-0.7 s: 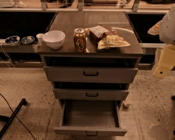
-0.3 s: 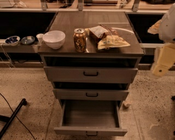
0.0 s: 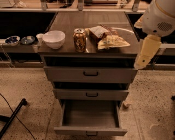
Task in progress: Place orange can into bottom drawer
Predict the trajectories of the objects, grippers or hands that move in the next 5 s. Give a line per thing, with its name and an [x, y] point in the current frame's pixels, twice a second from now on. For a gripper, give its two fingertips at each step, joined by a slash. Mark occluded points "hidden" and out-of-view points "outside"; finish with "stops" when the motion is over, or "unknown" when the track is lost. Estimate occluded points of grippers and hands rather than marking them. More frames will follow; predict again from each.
orange soda can: [80, 40] [80, 40] [80, 40] [80, 40] [80, 40] [79, 40] [80, 42] [80, 50] [80, 68] [81, 87] [80, 92]
robot gripper: [138, 68]/[135, 25] [106, 54]/[110, 20] [88, 47]/[96, 20] [78, 44]/[87, 24] [74, 41]/[80, 31] [73, 41]/[78, 32] [74, 43]/[78, 31] [75, 52]/[78, 40] [75, 71]/[78, 59] [77, 90]/[79, 79] [77, 95]/[79, 84]

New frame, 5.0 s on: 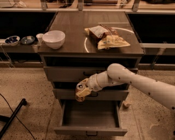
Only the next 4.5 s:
orange soda can: [80, 92] [86, 105] [88, 109] [89, 107] [93, 105] [92, 111] [93, 114] [93, 115] stops
robot gripper: [77, 95]/[79, 84] [82, 108]/[84, 97] [84, 112]/[86, 101] [85, 110]/[87, 101] [89, 108]/[91, 100] [89, 114]/[90, 105] [89, 117]/[91, 109] [89, 119]/[91, 110] [90, 122]/[93, 107] [90, 126]/[95, 104]

